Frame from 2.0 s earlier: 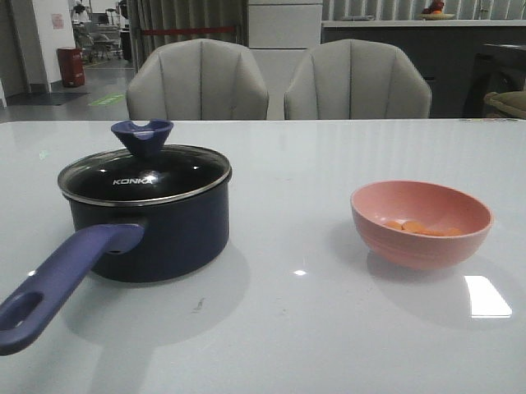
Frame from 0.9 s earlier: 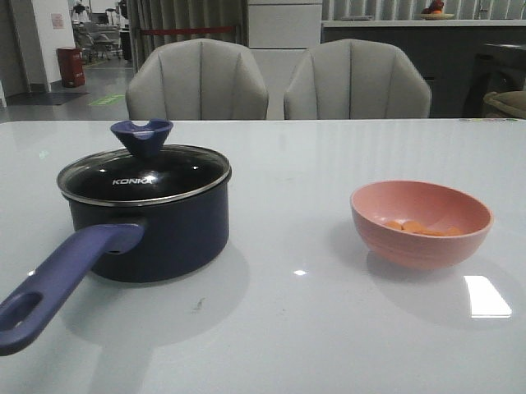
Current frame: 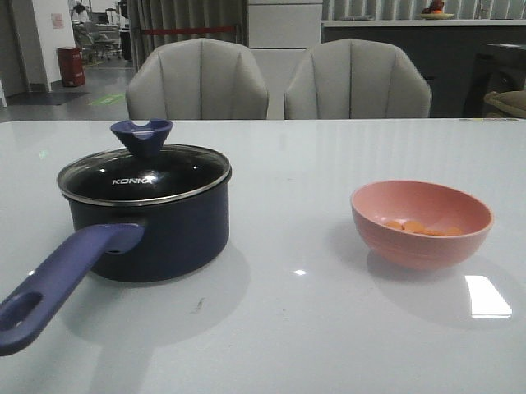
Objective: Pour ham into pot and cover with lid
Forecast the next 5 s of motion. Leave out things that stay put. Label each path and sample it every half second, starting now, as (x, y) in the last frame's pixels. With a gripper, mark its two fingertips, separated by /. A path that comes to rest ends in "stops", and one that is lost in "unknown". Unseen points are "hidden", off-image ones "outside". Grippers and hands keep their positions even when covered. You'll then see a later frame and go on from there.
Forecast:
glass lid with blue knob: (144, 170) (144, 170) (144, 170) (144, 170) (144, 170) (144, 170) (144, 170) (144, 170) (142, 160) (139, 136) (135, 112)
robot's left gripper: outside outside outside outside (35, 51)/(103, 41) (137, 114)/(200, 110) (145, 147)/(208, 143) (152, 161)/(212, 157) (159, 170)/(209, 167) (163, 168)/(208, 164) (164, 117)/(207, 114)

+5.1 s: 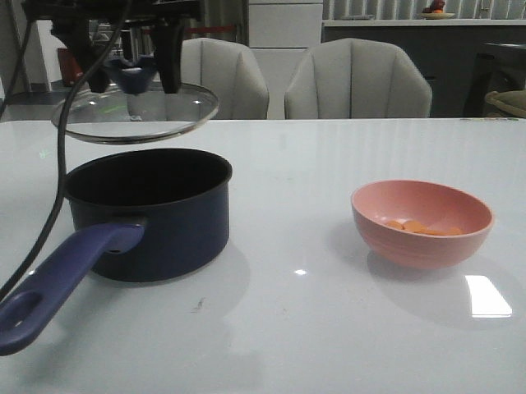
glass lid with blue knob: (135, 108) (50, 140) (0, 186) (0, 228) (0, 236) stops
robot's left gripper: (151, 108)/(195, 106) outside outside outside/(8, 244) outside/(28, 243) outside/(19, 221) outside/(15, 140) outside outside outside outside

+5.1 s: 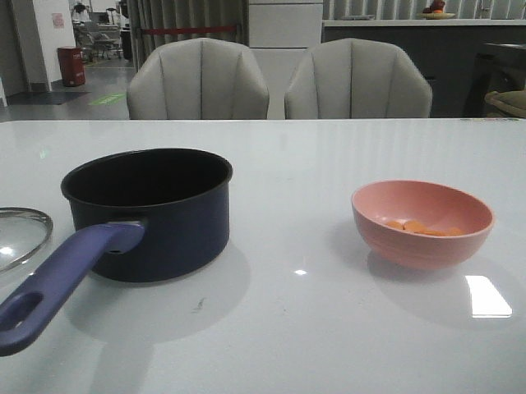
pink bowl: (422, 224) (422, 224) (422, 224) (407, 205) (317, 122) (227, 48) (163, 34) (136, 87) (171, 72) (207, 56) (270, 50)
orange ham slices: (422, 231) (422, 231) (423, 231) (408, 214) (311, 134) (217, 67) (162, 68) (155, 140) hidden hidden hidden
robot's right gripper: outside outside (470, 145)/(519, 155) (458, 185)/(477, 188) (414, 127)/(429, 129) outside outside (182, 3)/outside outside (214, 1)/(230, 0) outside/(341, 0)

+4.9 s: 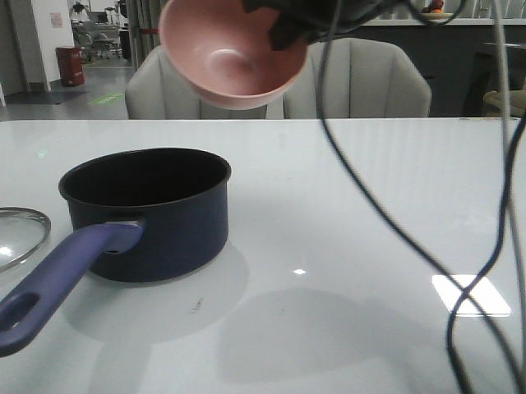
pink bowl: (234, 44) (352, 106) (398, 186) (409, 222) (413, 227) stops
robot's right gripper: outside (418, 56)/(434, 56) (435, 159)/(450, 159) (436, 180)/(469, 181) (465, 72)/(508, 72) outside outside stops

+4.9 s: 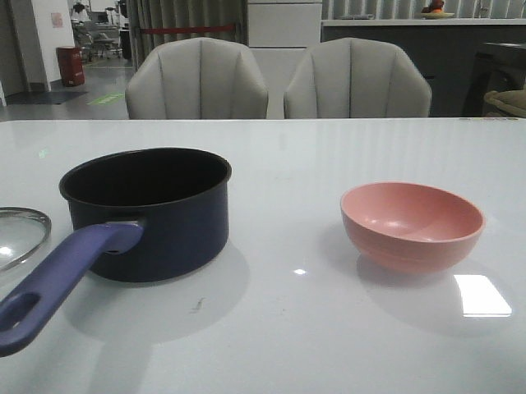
glass lid with blue knob: (0, 236) (0, 236) (0, 236) (0, 236) (0, 226) (16, 181) (55, 97) (93, 121) (131, 146) (143, 166) (144, 170)
robot's left gripper: outside outside/(20, 192) outside/(19, 225) outside/(23, 237) outside/(21, 239) outside/(22, 204) (77, 99)/(116, 98) (160, 128)/(197, 130) (158, 143)/(195, 145) (165, 167)/(202, 168) (161, 167)/(208, 169)

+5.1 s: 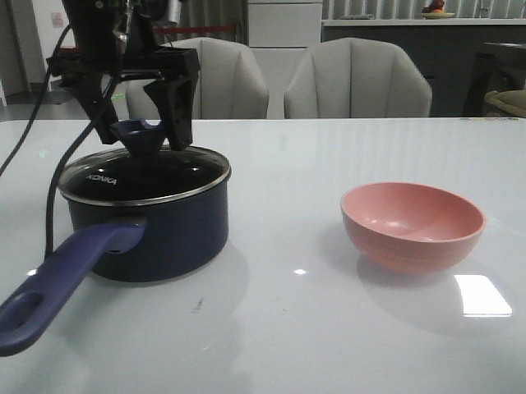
robot's left gripper: (160, 162)/(208, 164) (98, 47)/(154, 47) outside/(38, 11) outside stops

